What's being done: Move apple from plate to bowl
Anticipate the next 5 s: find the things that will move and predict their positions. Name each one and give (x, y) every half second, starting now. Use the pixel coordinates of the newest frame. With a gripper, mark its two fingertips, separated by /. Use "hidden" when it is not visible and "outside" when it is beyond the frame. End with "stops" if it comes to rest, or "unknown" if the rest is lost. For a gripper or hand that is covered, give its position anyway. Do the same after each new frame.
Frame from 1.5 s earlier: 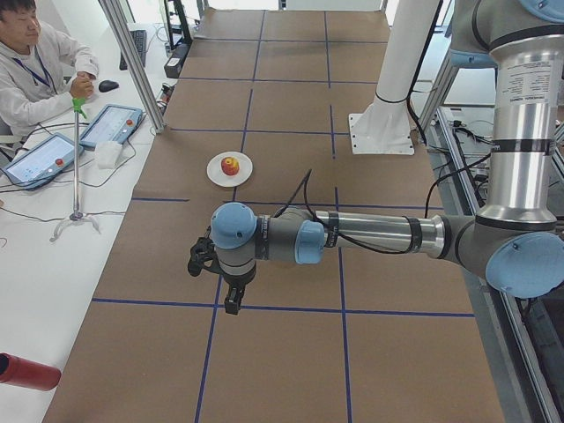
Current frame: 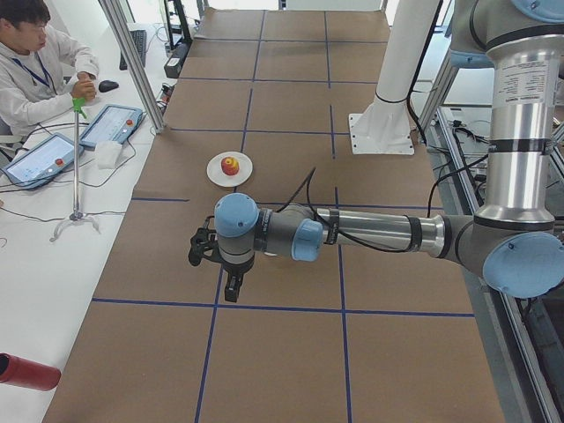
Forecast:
robot gripper: (230, 301)/(233, 294) (222, 261)/(224, 254) (214, 220)/(216, 213) (211, 200)/(213, 193) (210, 185)/(212, 178) (214, 180)/(216, 172) (219, 175)/(221, 167) (224, 170)/(226, 162) (224, 168)/(226, 160) (223, 166)/(225, 158) (227, 173)/(229, 164)

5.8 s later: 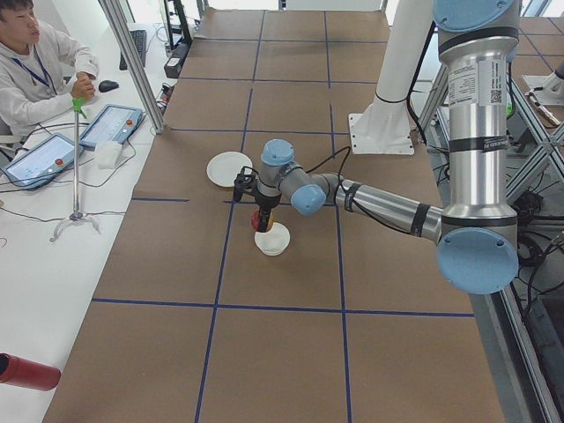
red and yellow apple: (262, 220) (266, 226) (271, 231) (274, 235) (273, 237) (273, 237) (273, 237) (273, 237) hidden hidden hidden
robot gripper: (262, 230)/(264, 219) (267, 235)/(268, 224) (271, 240)/(273, 229) (275, 245)/(276, 233) (276, 248)/(277, 235) (260, 254)/(262, 243) (249, 290)/(252, 279) (241, 331)/(244, 320) (246, 329)/(248, 319) (251, 324)/(252, 315) (251, 322)/(252, 314)

